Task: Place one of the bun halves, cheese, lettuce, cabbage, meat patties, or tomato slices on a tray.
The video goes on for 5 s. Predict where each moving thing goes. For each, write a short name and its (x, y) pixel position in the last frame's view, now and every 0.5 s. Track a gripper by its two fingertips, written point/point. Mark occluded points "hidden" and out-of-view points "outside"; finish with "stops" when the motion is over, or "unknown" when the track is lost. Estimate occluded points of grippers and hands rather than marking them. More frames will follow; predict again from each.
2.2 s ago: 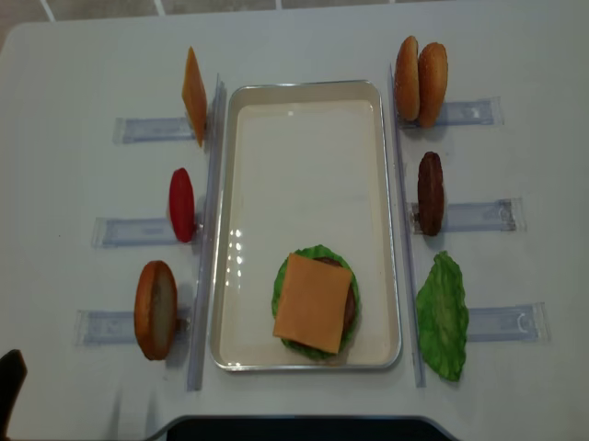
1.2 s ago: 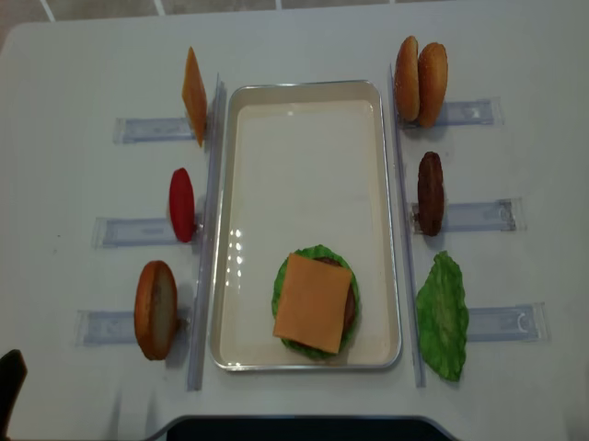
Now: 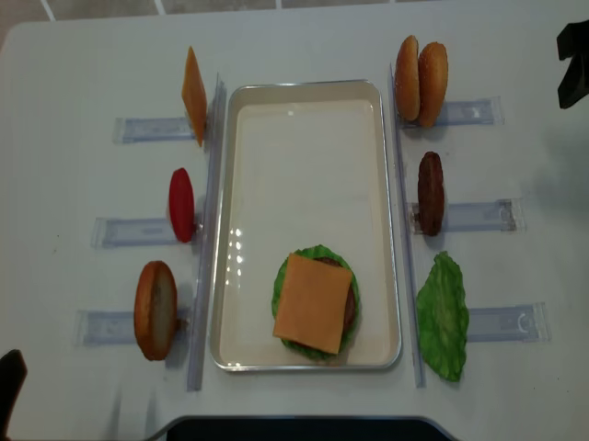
sesame top bun half: (407, 79) (407, 79) (407, 79) (407, 79) (407, 79) (407, 79) (407, 79) (407, 79) (407, 79) (407, 79) (403, 67)
right gripper: (561, 105)/(587, 111) (536, 45)/(580, 52) (466, 42)/(510, 50) (390, 36)/(435, 43) (383, 47)/(426, 50) (380, 58)/(423, 58) (384, 71)/(425, 68) (387, 81)/(424, 76) (394, 82)/(421, 78) (397, 82)/(418, 79) (393, 66)/(417, 62)

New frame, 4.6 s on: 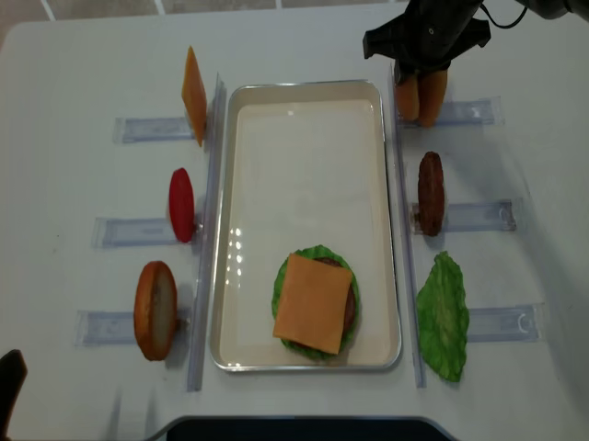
sesame top bun half: (407, 79) (401, 64) (383, 91) (372, 182) (348, 256) (304, 270) (292, 285) (300, 284) (304, 288) stops
right gripper: (397, 83)/(418, 79) (391, 62)/(416, 58) (377, 88)/(402, 87) (370, 182)/(391, 183) (346, 260)/(364, 262) (304, 271)/(321, 274) (294, 281)/(311, 285) (304, 278)/(319, 282) (308, 281)/(323, 285) (308, 284)/(322, 289) (308, 283)/(325, 290)

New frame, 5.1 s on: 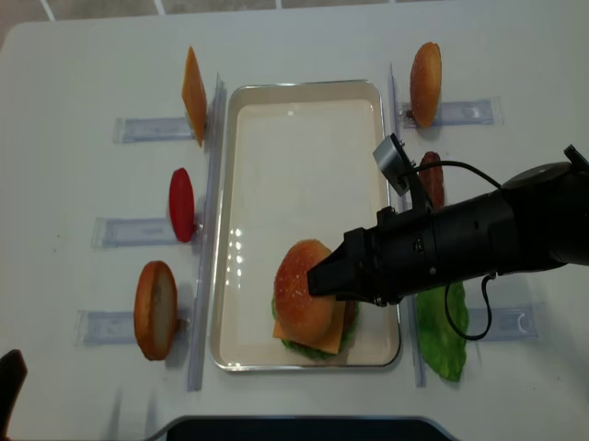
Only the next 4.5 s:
sesame top bun half: (306, 291) (313, 290) (318, 294) stops
right gripper: (308, 283)/(326, 290) (316, 280)/(333, 289) (331, 267)/(346, 276) (380, 237)/(393, 245) (483, 217)/(490, 225) (561, 228)/(566, 239) outside outside outside outside

